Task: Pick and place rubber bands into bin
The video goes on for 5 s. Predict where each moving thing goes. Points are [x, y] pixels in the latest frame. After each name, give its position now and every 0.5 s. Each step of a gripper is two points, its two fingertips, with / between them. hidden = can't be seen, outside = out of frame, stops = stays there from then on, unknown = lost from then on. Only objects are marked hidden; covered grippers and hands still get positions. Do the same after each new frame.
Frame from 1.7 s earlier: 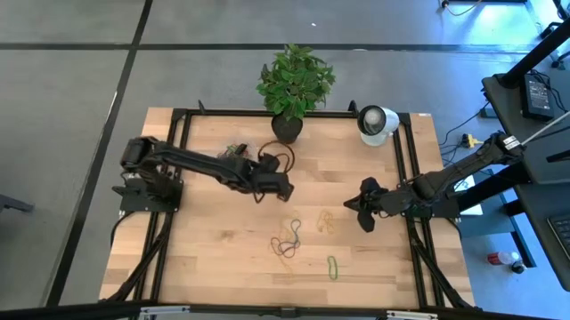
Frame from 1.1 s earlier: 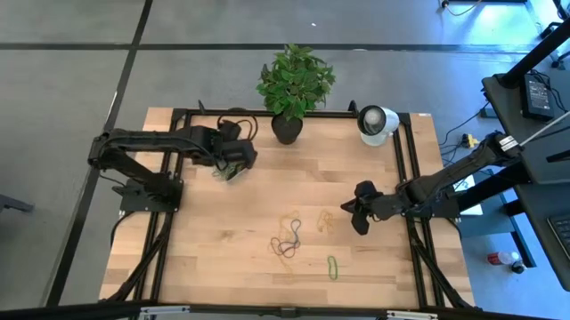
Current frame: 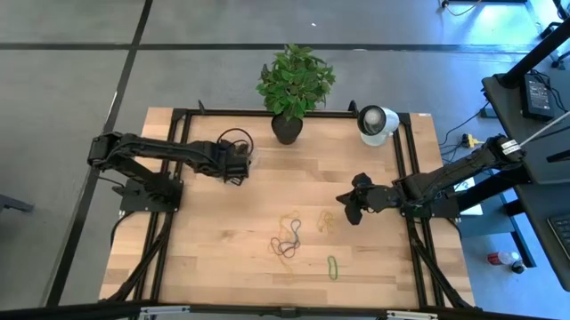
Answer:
robot's left gripper: [221, 164]/[227, 168] [275, 176]/[276, 179] [298, 210]/[298, 210] [293, 215]/[295, 220] [280, 214]/[283, 219] [284, 223]/[284, 223] [285, 204]/[285, 204] [248, 165]/[248, 165] [228, 145]/[228, 145] [231, 154]/[231, 155] [235, 148]/[239, 152]
robot's right gripper: [336, 199]/[336, 199] [341, 206]/[341, 206] [358, 206]/[358, 206] [363, 214]/[363, 214] [364, 215]/[364, 215] [364, 215]/[364, 215] [363, 214]/[363, 214] [360, 207]/[360, 207] [354, 194]/[354, 193] [347, 187]/[347, 186] [345, 189]/[345, 189]

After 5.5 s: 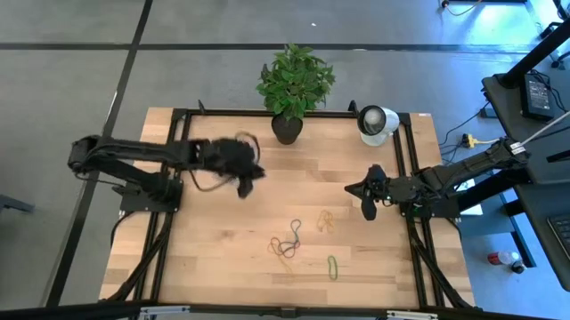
green rubber band: [332, 268] [332, 268] [332, 268] hidden hidden hidden [263, 193] [252, 179] [242, 166] [234, 155] [235, 155]
robot's left gripper: [264, 171]/[265, 174] [265, 208]/[265, 208] [247, 200]/[247, 200] [240, 189]/[240, 189] [231, 190]/[231, 190] [225, 188]/[225, 188] [224, 191]/[224, 191] [218, 188]/[218, 188] [217, 191]/[217, 191] [218, 191]/[218, 191] [232, 198]/[232, 198]
robot's right gripper: [345, 189]/[345, 189] [343, 195]/[343, 195] [342, 227]/[342, 227] [338, 261]/[340, 257] [333, 261]/[335, 258] [318, 248]/[318, 247] [261, 182]/[261, 182] [232, 150]/[232, 150] [236, 158]/[239, 154] [243, 161]/[247, 156] [266, 189]/[267, 188]

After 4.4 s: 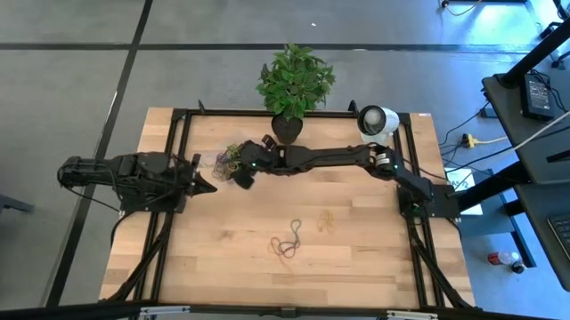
robot's left gripper: [217, 191]/[217, 191] [227, 197]/[227, 197] [248, 211]/[248, 211] [273, 226]/[273, 226] [277, 238]/[277, 243] [275, 238]/[275, 244] [281, 247]/[281, 247] [284, 241]/[284, 241] [276, 236]/[276, 242] [279, 235]/[278, 241] [281, 241]/[280, 246]
robot's right gripper: [240, 160]/[245, 154] [258, 183]/[259, 182] [307, 203]/[307, 203] [339, 212]/[339, 211] [340, 211]/[340, 210] [340, 212]/[340, 211] [342, 218]/[342, 217] stops

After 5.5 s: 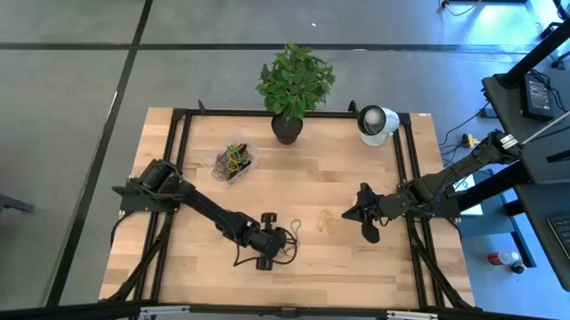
gray rubber band: [291, 236] [292, 235] [294, 233] [296, 223] [298, 220] [298, 222] [299, 223] [295, 225] [290, 226] [284, 228] [284, 231]
red rubber band: [286, 247] [286, 244] hidden hidden hidden hidden [297, 230] [293, 231] [288, 232] [283, 234] hidden
robot's left gripper: [278, 246]/[278, 246] [279, 243]/[279, 243] [295, 237]/[295, 237] [295, 215]/[295, 215] [300, 211]/[300, 211] [294, 198]/[294, 198] [300, 210]/[300, 210] [301, 211]/[301, 211] [300, 211]/[300, 211] [281, 214]/[281, 214] [284, 235]/[284, 235]
robot's right gripper: [342, 218]/[342, 217] [342, 218]/[342, 217] [342, 216]/[342, 216] [342, 216]/[342, 215] [341, 213]/[341, 212] [340, 214]/[340, 213] [325, 217]/[325, 215] [308, 226]/[308, 215] [297, 230]/[297, 221] stops

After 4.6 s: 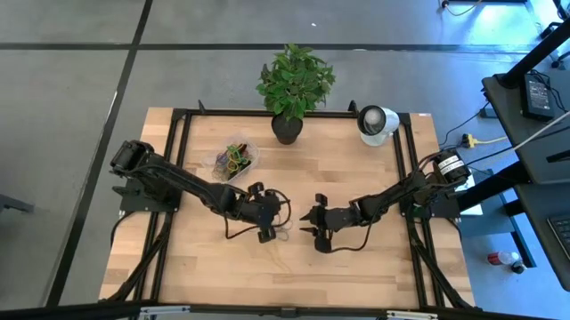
gray rubber band: [283, 228] [284, 232] [285, 232] [286, 230] [286, 228] [282, 224] [277, 215] hidden [233, 164] stops
robot's left gripper: [278, 213]/[278, 213] [284, 237]/[284, 237] [292, 239]/[294, 247] [274, 226]/[276, 235] [272, 224]/[273, 230] [275, 222]/[275, 222] [272, 189]/[272, 189] [236, 151]/[236, 151] [224, 150]/[224, 150] [224, 153]/[228, 159] [226, 148]/[230, 155]
robot's right gripper: [300, 230]/[300, 221] [300, 230]/[300, 221] [309, 229]/[310, 221] [326, 228]/[326, 224] [325, 228]/[325, 225] [324, 227]/[325, 223] [324, 226]/[324, 223] [319, 217]/[320, 214] [316, 210]/[318, 207] [331, 209]/[332, 208] [332, 218]/[335, 212]

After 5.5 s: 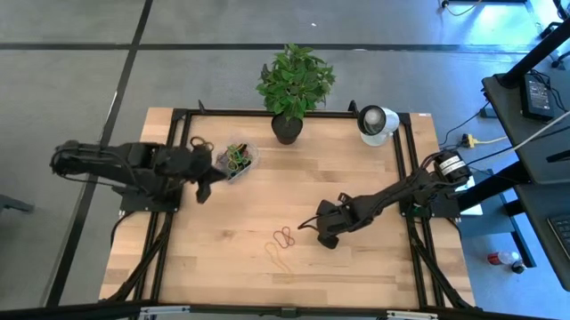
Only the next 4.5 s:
robot's left gripper: [227, 175]/[227, 176] [218, 184]/[218, 184] [210, 189]/[210, 189] [209, 193]/[209, 193] [208, 194]/[208, 194] [226, 196]/[226, 197] [243, 207]/[243, 208] [260, 229]/[260, 230] [268, 237]/[268, 245] [269, 242]/[269, 243]
robot's right gripper: [329, 224]/[329, 223] [314, 210]/[314, 210] [251, 173]/[251, 172] [226, 155]/[227, 154] [227, 158]/[232, 151] [255, 165]/[258, 160] [288, 196]/[288, 196] [316, 212]/[316, 212] [322, 227]/[322, 226] [323, 229]/[323, 228]

